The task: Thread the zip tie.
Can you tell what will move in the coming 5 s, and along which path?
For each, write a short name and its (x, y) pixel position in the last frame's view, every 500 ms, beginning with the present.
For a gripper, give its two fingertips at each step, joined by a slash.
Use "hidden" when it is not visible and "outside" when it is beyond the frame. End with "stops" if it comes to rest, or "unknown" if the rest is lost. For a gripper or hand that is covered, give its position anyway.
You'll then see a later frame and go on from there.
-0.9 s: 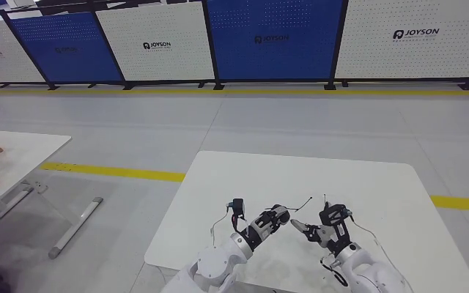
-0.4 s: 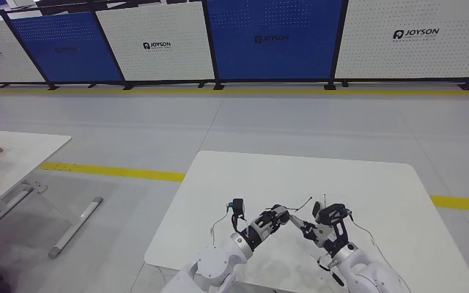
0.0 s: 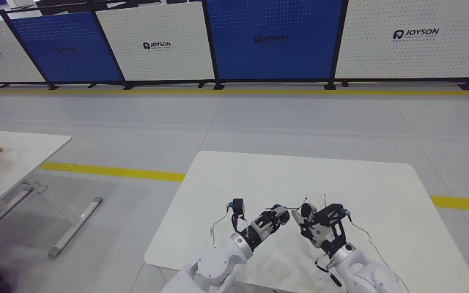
black zip tie: (301, 207) (303, 205) (303, 205) (299, 208) (299, 209) (299, 212) (297, 216) (295, 219) (293, 218) (290, 210) (288, 209)
robot's right gripper: (290, 212)/(302, 205) (286, 215)/(299, 207) (287, 212)/(297, 206) (293, 209)/(293, 209) (292, 211)/(292, 211) (291, 213)/(291, 213) (290, 216)/(291, 216) (290, 217)/(290, 217) (289, 217)/(295, 213) (299, 222)/(330, 207) (310, 222)/(342, 208)

